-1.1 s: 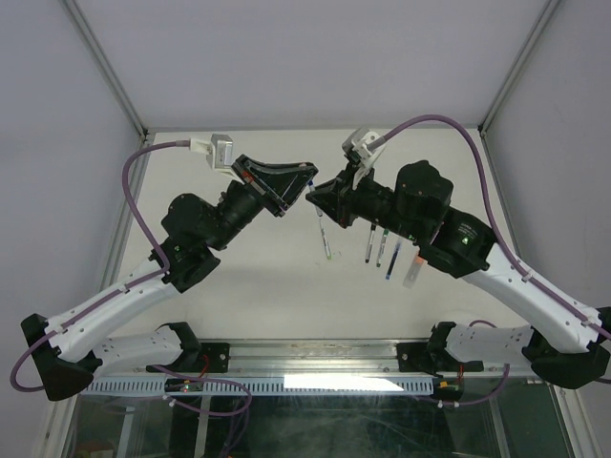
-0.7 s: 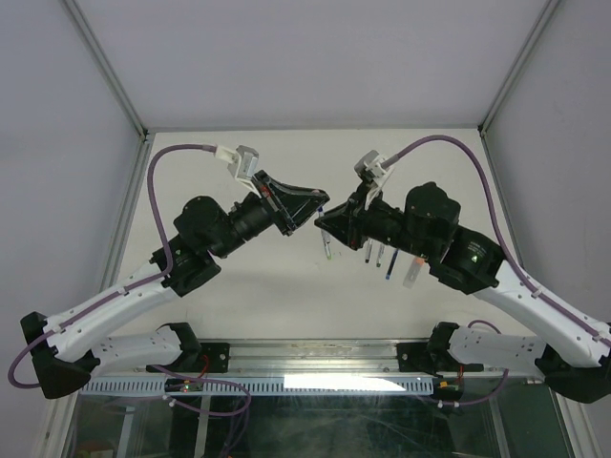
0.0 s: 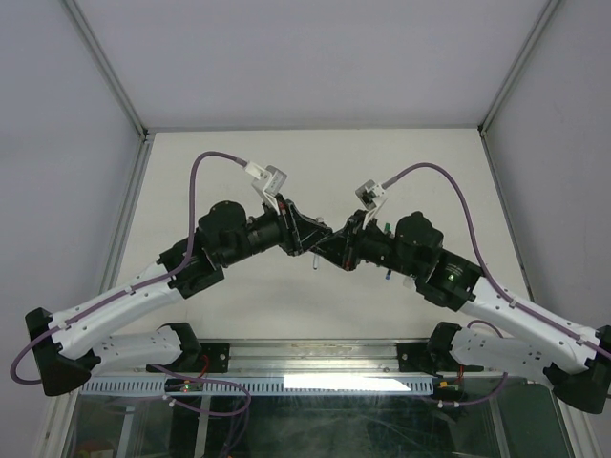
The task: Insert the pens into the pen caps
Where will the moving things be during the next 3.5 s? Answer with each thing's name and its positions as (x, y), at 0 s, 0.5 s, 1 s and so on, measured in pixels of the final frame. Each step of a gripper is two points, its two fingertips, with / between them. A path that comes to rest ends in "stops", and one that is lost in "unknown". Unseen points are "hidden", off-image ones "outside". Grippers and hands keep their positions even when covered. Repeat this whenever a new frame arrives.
white pen with blue tip: (317, 248) (329, 249) (351, 245) (359, 237) stops
blue pen cap: hidden (333, 227) hidden hidden hidden hidden (362, 225) (362, 225)
robot's left gripper: (327, 227)/(332, 230) (318, 237)/(330, 244) (284, 227)/(303, 231) (271, 238)/(293, 243) (268, 240)/(290, 245) (263, 238)/(288, 243) (243, 234)/(273, 239) (218, 241)/(253, 242)
robot's right gripper: (312, 243)/(313, 242) (324, 245)/(325, 245) (348, 242)/(350, 243) (361, 236)/(363, 236) (361, 238)/(363, 238) (353, 225)/(364, 227) (364, 224)/(391, 226) (382, 243)/(412, 244)

